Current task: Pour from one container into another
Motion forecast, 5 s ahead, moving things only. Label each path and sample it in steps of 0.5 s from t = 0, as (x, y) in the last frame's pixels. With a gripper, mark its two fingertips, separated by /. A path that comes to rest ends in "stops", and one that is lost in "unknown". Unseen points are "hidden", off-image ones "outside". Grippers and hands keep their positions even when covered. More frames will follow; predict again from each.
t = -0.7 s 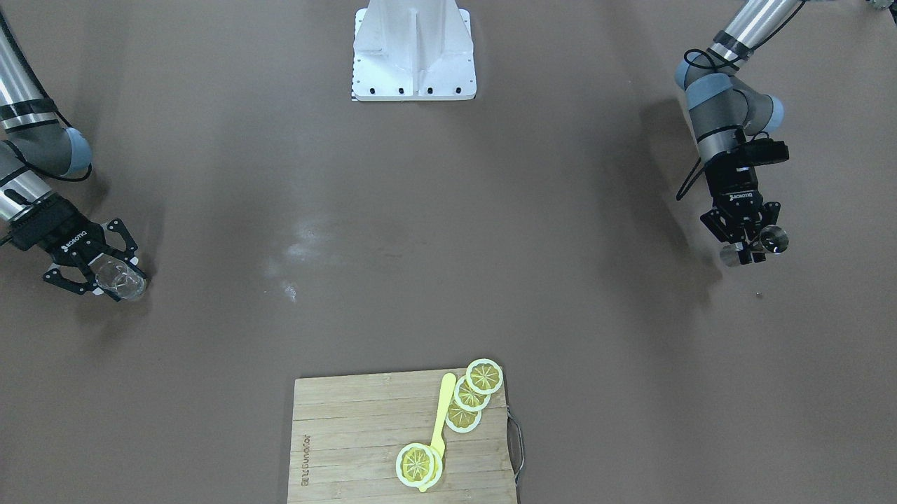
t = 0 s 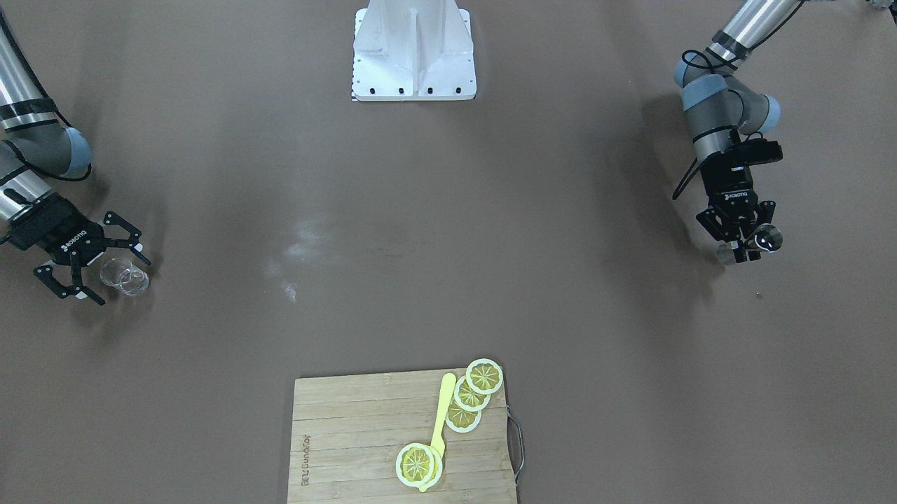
steel jigger: (750, 245) (746, 245) (743, 245) (740, 245) (737, 246) (734, 247) (732, 258) (729, 276) (727, 288) stops
robot's left gripper: (754, 261)/(743, 263) (750, 261)/(739, 262) (747, 261)/(736, 263) (745, 261)/(734, 263) (744, 261)/(733, 263) (742, 262)/(729, 263) (744, 261)/(725, 263) (739, 258)/(714, 260) (725, 252)/(675, 251) (717, 269)/(664, 261) (731, 296)/(674, 283)
robot's right gripper: (148, 267)/(105, 303) (147, 261)/(104, 297) (115, 238)/(72, 275) (57, 223)/(12, 259) (19, 203)/outside outside outside outside outside outside outside

